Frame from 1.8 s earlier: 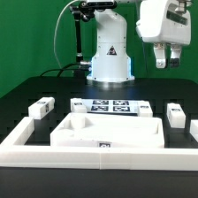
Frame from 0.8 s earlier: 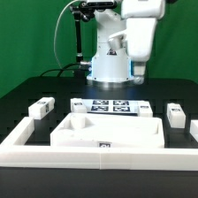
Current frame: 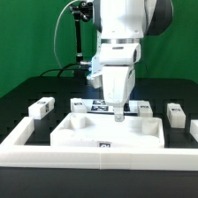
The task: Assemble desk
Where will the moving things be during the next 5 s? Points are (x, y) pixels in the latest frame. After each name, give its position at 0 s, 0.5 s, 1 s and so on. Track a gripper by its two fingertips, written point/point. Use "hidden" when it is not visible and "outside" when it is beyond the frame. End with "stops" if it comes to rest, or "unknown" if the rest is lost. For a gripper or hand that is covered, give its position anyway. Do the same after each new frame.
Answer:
white square tabletop: (110, 132) (110, 132) (110, 132) (109, 132) (112, 134) (119, 136) (131, 138) (142, 138) (151, 138) stops
gripper: (120, 120)/(124, 111) (120, 130)/(123, 119) (120, 130)/(124, 121) (122, 126)/(122, 125) (122, 126)/(122, 125) (125, 128)/(125, 128) (131, 129)/(130, 128) (145, 128)/(145, 127) (152, 128)/(151, 127) (152, 119)/(151, 114) (153, 104)/(155, 95)

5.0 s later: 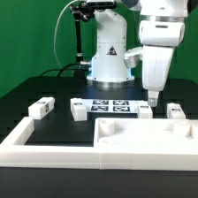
white table leg: (176, 115) (176, 115) (176, 115) (176, 115) (176, 115) (176, 115) (176, 115) (176, 115) (176, 115) (176, 115) (177, 111)
gripper: (153, 104)/(155, 95) (162, 105)/(169, 98) (160, 103)/(179, 98) (164, 102)/(190, 100) (162, 109)/(190, 108) (159, 107)/(188, 106) (158, 104)/(187, 105) (167, 110)/(195, 110) (166, 116)/(194, 116) (165, 118)/(189, 118) (172, 117)/(184, 117)

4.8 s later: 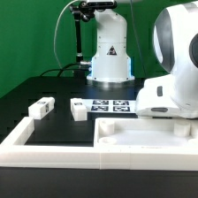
white table leg: (177, 115) (177, 105) (177, 92) (179, 91) (181, 89) (186, 81) (196, 90) (195, 94) (196, 100) (196, 105) (196, 109)
gripper: (171, 118)/(184, 118) (172, 107)/(185, 106) (172, 94)/(185, 92) (171, 85)/(185, 83) (173, 83)/(188, 81) (180, 70)/(196, 68) (186, 71)/outside (190, 77)/outside (196, 80)/outside (196, 88)/outside outside

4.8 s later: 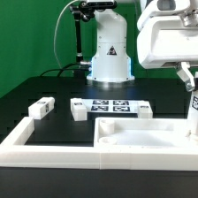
white table leg: (196, 108) (196, 110) (196, 112) stops
gripper: (196, 89)/outside outside (196, 95)/outside (190, 96)/outside (182, 79)/outside (180, 73)/outside (183, 72)/outside (180, 81)/outside (189, 89)/outside (188, 92)/outside (196, 91)/outside

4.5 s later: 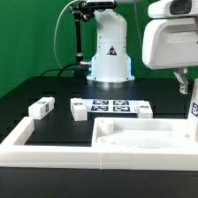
gripper: (188, 92)/outside (196, 91)/outside (195, 91)/outside (195, 91)/outside (196, 90)/outside (189, 90)/outside (182, 91)/outside (182, 94)/outside (191, 93)/outside stops

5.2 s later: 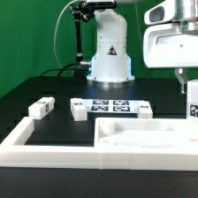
gripper: (192, 93)/outside (194, 92)/outside (184, 91)/outside (183, 93)/outside (184, 95)/outside (192, 94)/outside (193, 93)/outside (193, 93)/outside (194, 93)/outside (185, 92)/outside (183, 93)/outside

